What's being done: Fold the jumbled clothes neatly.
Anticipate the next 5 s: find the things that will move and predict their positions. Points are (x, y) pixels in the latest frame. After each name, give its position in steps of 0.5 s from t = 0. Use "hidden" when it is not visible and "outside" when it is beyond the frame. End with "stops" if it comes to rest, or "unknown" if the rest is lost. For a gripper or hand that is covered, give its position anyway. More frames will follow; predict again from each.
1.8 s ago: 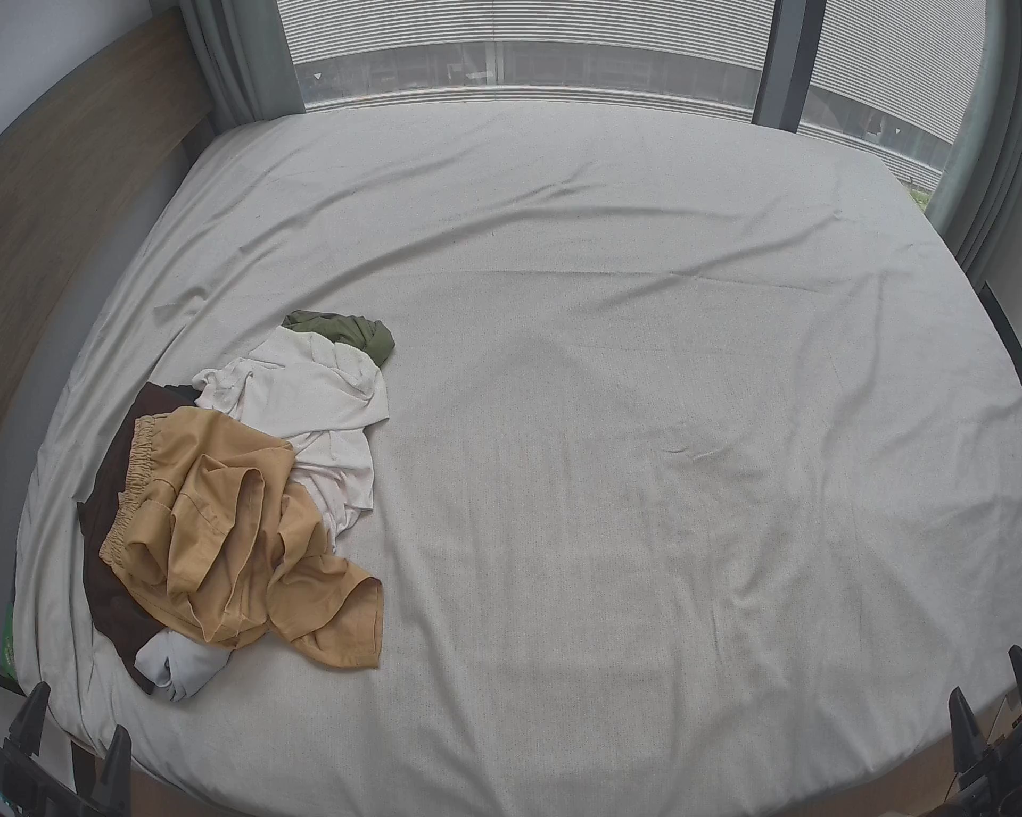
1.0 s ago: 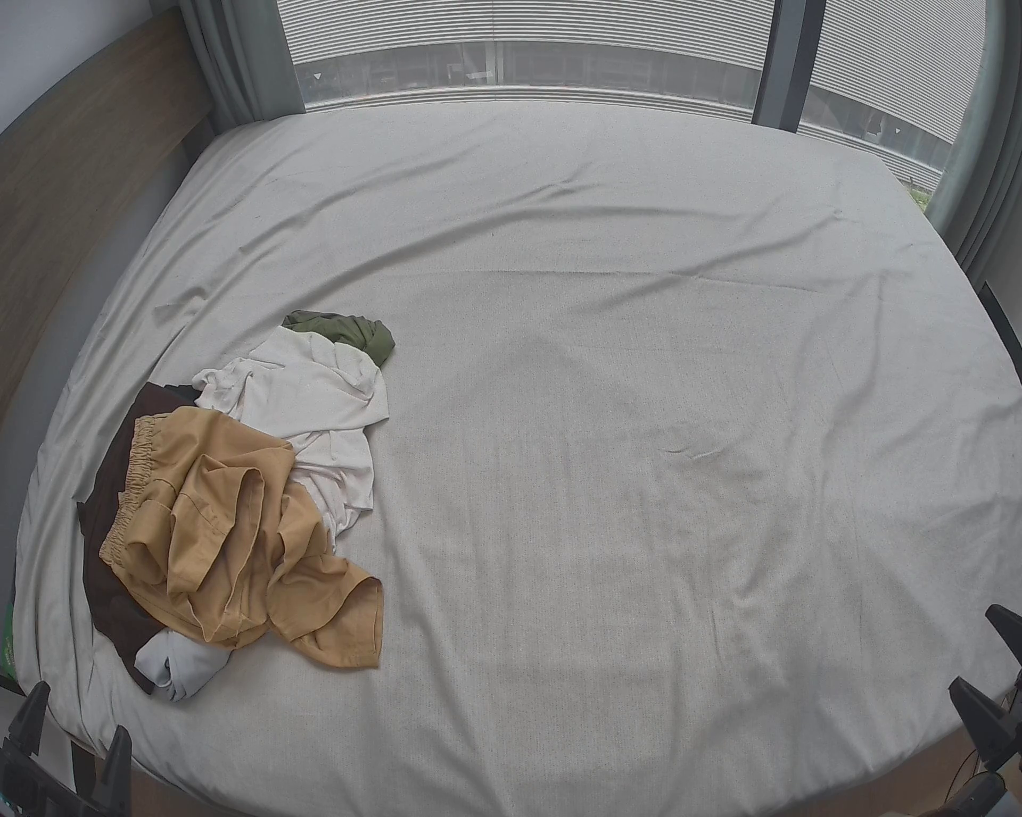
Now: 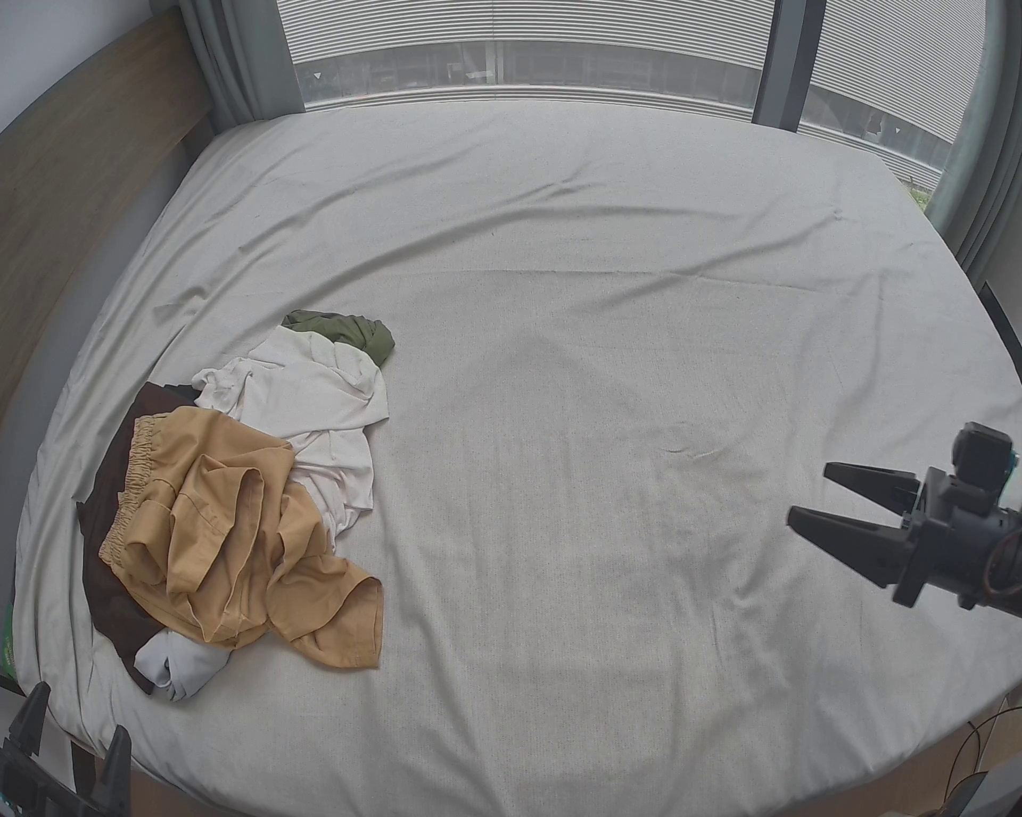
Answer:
tan drawstring shorts: (232, 539) (232, 539) (232, 539) (232, 539) (232, 539) (232, 539) (232, 539) (232, 539) (237, 541) (257, 548) (277, 554)
robot's right gripper: (829, 498) (683, 512) (567, 542) (493, 582) (416, 645) (388, 669) (356, 659) (356, 651) (374, 647) (422, 653) (489, 628)

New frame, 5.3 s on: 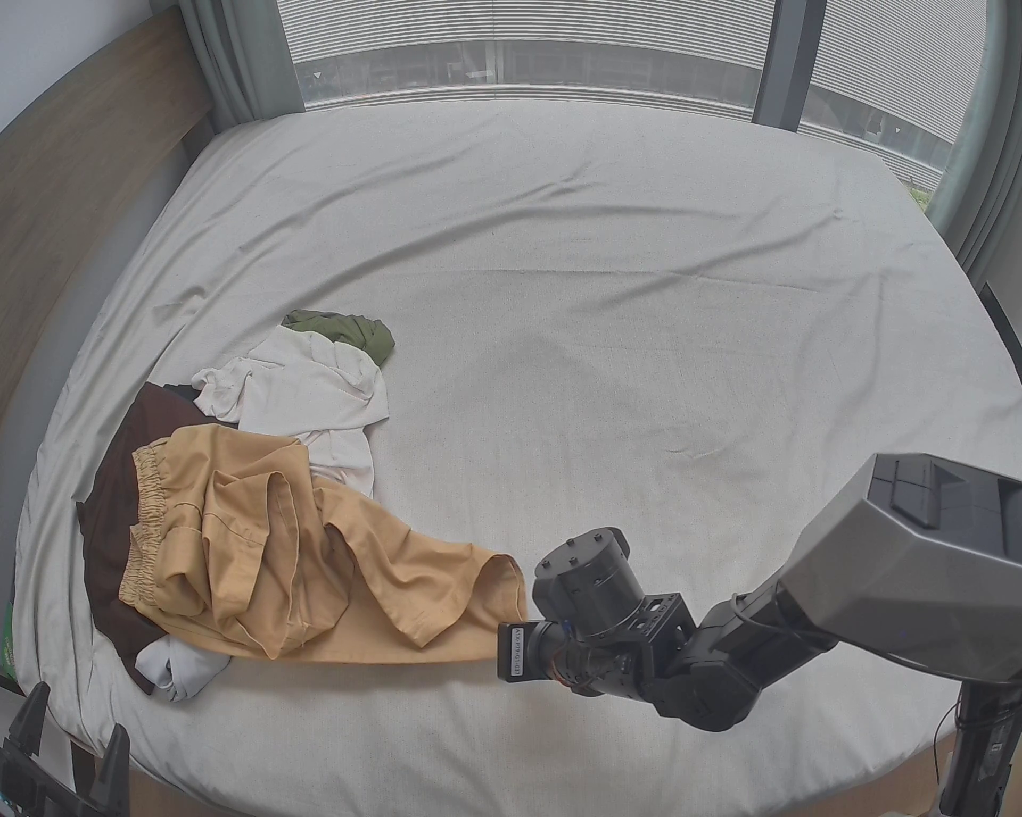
tan drawstring shorts: (289, 559) (340, 580) (391, 601) (423, 611) (448, 618) (475, 626) (498, 632) (507, 636) (513, 637) stops
robot's right gripper: (523, 638) (583, 642) (647, 647) (679, 654) (708, 662) (735, 668) (756, 678) (757, 682) (765, 679) (764, 678) (755, 639)

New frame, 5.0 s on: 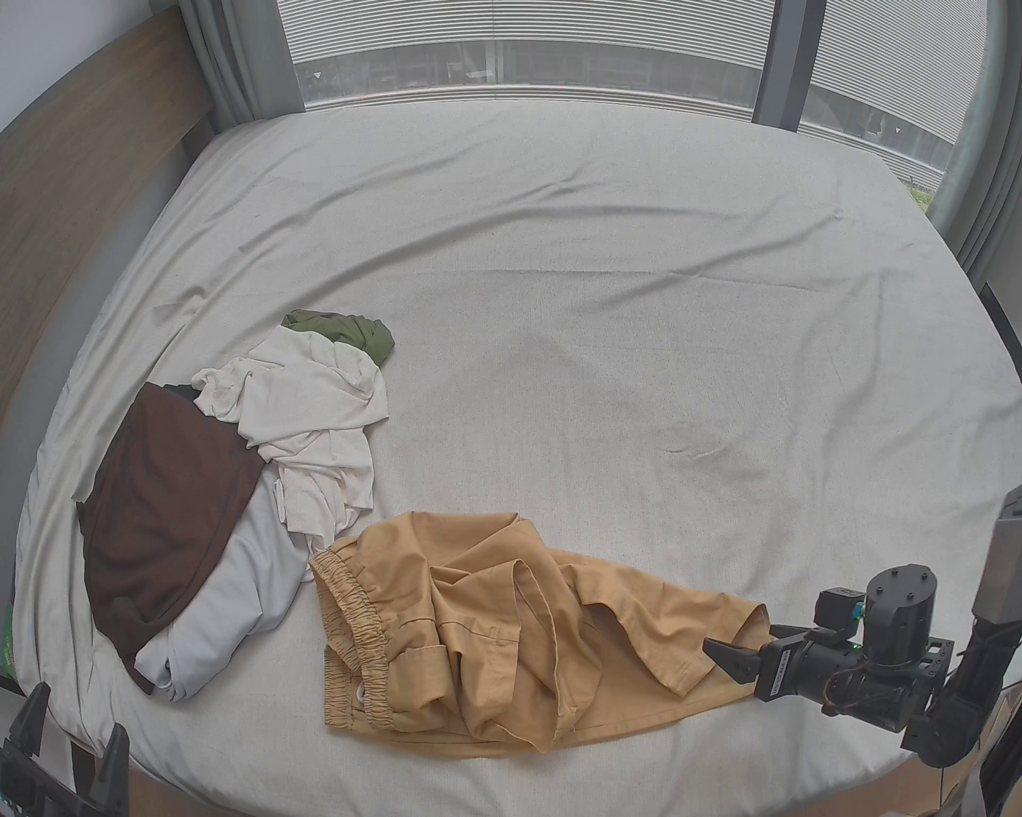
robot's left gripper: (74, 727) (16, 689) (32, 628) (165, 471) (273, 581) (308, 644) (332, 659) (350, 667) (375, 662) (389, 672) (366, 660)
robot's right gripper: (755, 639) (723, 597) (629, 560) (636, 532) (657, 510) stops

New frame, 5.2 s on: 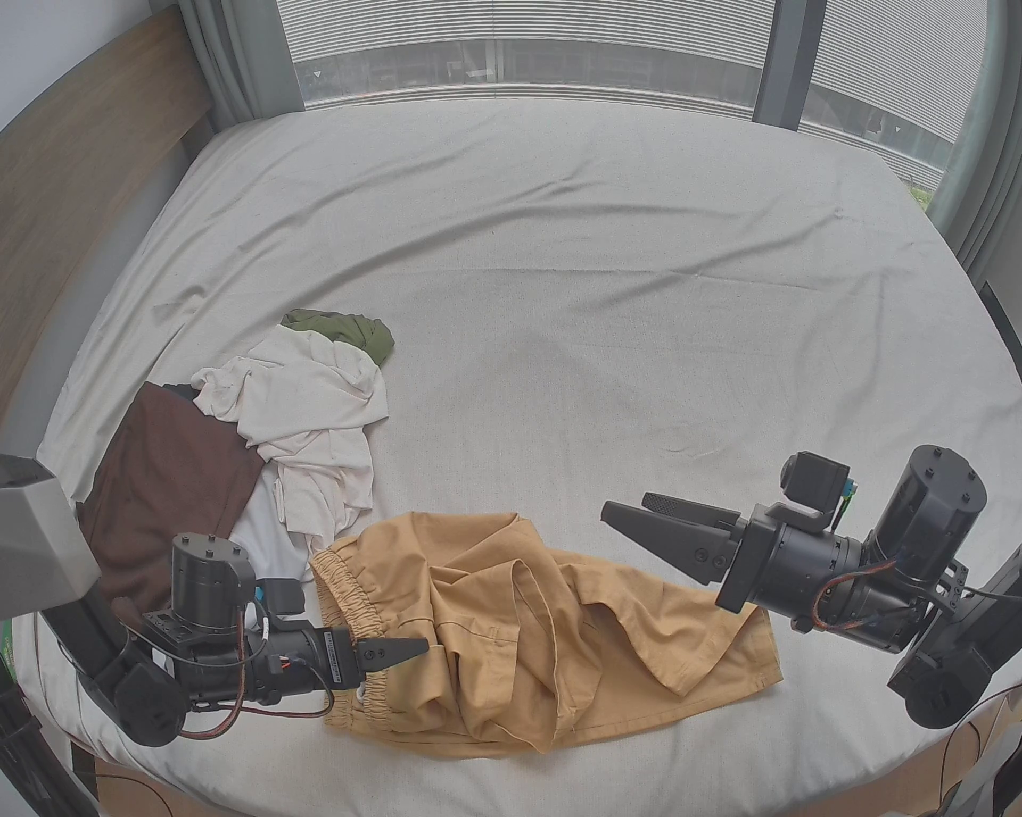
robot's left gripper: (373, 653) (404, 637) (418, 662) (415, 636) (400, 585) (376, 550) (377, 587) (379, 589) (378, 587) (379, 588) (370, 559)
robot's right gripper: (660, 514) (660, 514) (660, 513) (660, 514) (648, 542) (594, 627) (558, 644) (521, 645) (511, 621) (512, 612) (590, 609)

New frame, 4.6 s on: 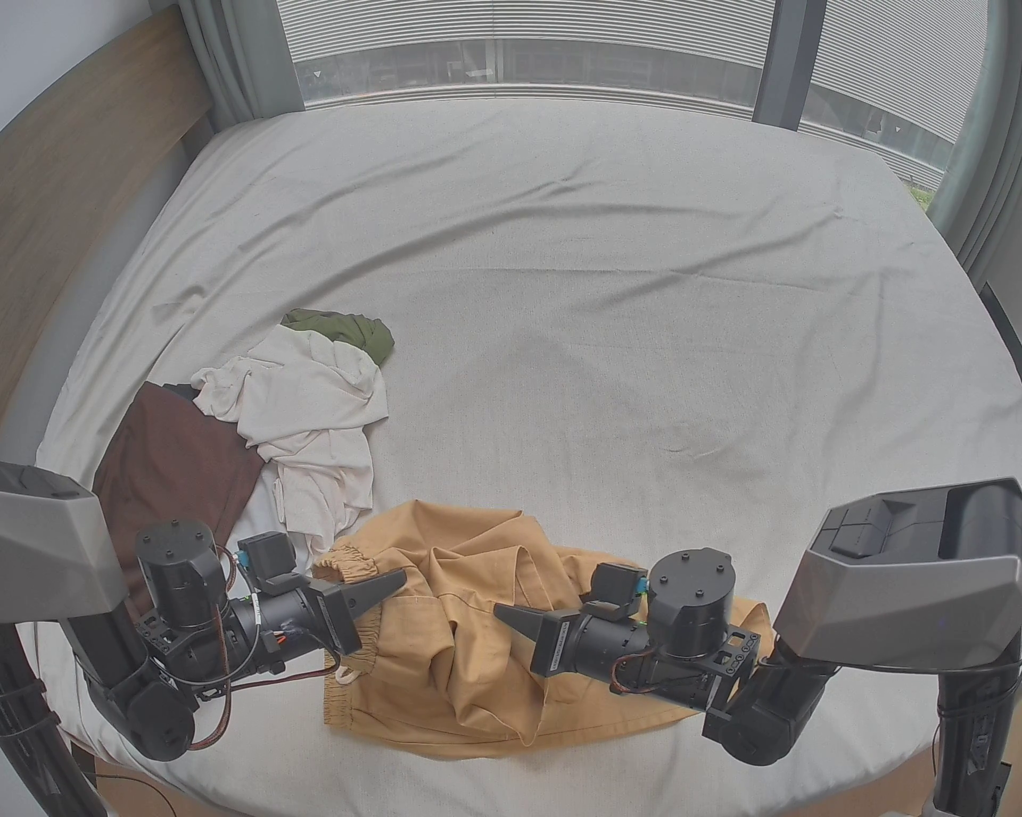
tan drawstring shorts: (516, 634) (516, 633) (516, 632) (516, 632) (516, 632) (516, 631) (513, 621) (516, 603) (520, 590) (522, 579) (525, 568)
robot's left gripper: (378, 586) (368, 549) (372, 549) (375, 550) (374, 550) (374, 548) (360, 496) (344, 459) (334, 427) (310, 422) (297, 414)
robot's right gripper: (520, 613) (612, 614) (580, 606) (542, 613) (515, 620) (518, 620) (577, 589) (640, 525) (675, 471) (704, 449) (733, 426)

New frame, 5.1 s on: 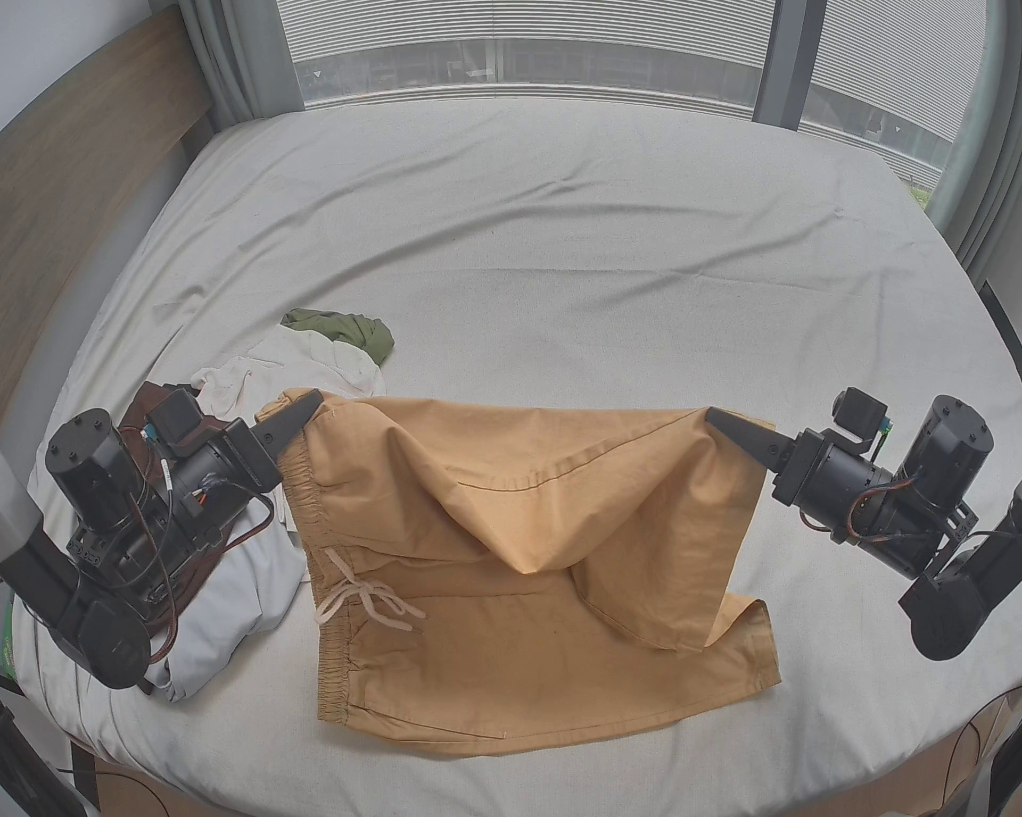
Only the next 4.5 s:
tan drawstring shorts: (525, 567) (530, 560) (539, 549) (546, 538) (550, 530) (551, 525) (554, 512) (551, 512) stops
robot's left gripper: (297, 415) (304, 423) (307, 424) (310, 425) (308, 419) (303, 406) (285, 393) (282, 394) (293, 383) (308, 373)
robot's right gripper: (737, 423) (762, 405) (780, 387) (808, 358) (811, 355) (816, 344) (828, 327) (824, 333) (802, 347) (775, 333)

